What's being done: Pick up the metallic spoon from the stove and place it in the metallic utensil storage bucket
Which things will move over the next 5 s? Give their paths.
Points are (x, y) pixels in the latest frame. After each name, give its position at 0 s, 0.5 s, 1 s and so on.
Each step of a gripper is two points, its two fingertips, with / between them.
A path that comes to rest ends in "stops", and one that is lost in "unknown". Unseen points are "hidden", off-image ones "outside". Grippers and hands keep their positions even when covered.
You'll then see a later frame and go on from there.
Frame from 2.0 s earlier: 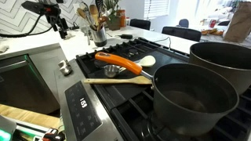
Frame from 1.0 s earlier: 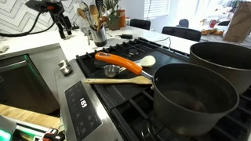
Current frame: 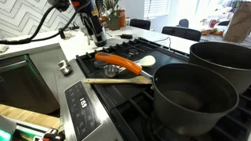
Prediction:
metal ladle spoon: (118, 69) (118, 69) (118, 69) (118, 69) (118, 69) (119, 69) (119, 68) (120, 66) (115, 58) (99, 44) (88, 29)
white plastic spoon: (141, 63) (141, 63) (141, 63) (141, 63) (141, 63) (141, 63) (141, 63) (144, 64) (147, 66) stops
gripper: (100, 41)/(92, 36) (111, 44)/(102, 39) (112, 45)/(104, 40) (117, 56)/(108, 50) (121, 64)/(113, 58) (124, 68)/(117, 62) (123, 69)/(119, 65) (123, 68)/(121, 66) (120, 61)/(119, 60) (93, 40)/(92, 39) (81, 17)/(81, 15)

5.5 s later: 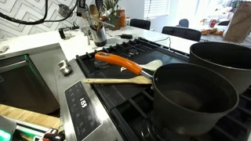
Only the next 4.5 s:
metal ladle spoon: (78, 14) (65, 10) (71, 5) (75, 7) (80, 9) (83, 11) (85, 14) (86, 16) (87, 18) (87, 18)
gripper: (79, 17)/(78, 15) (65, 11)/(65, 10) (65, 5)/(65, 4) (73, 6)/(74, 4) (79, 9)/(80, 8) (82, 11)/(83, 11) (91, 16)/(92, 15) (92, 18)/(93, 17) (87, 16)/(88, 11) (81, 14)/(77, 9)

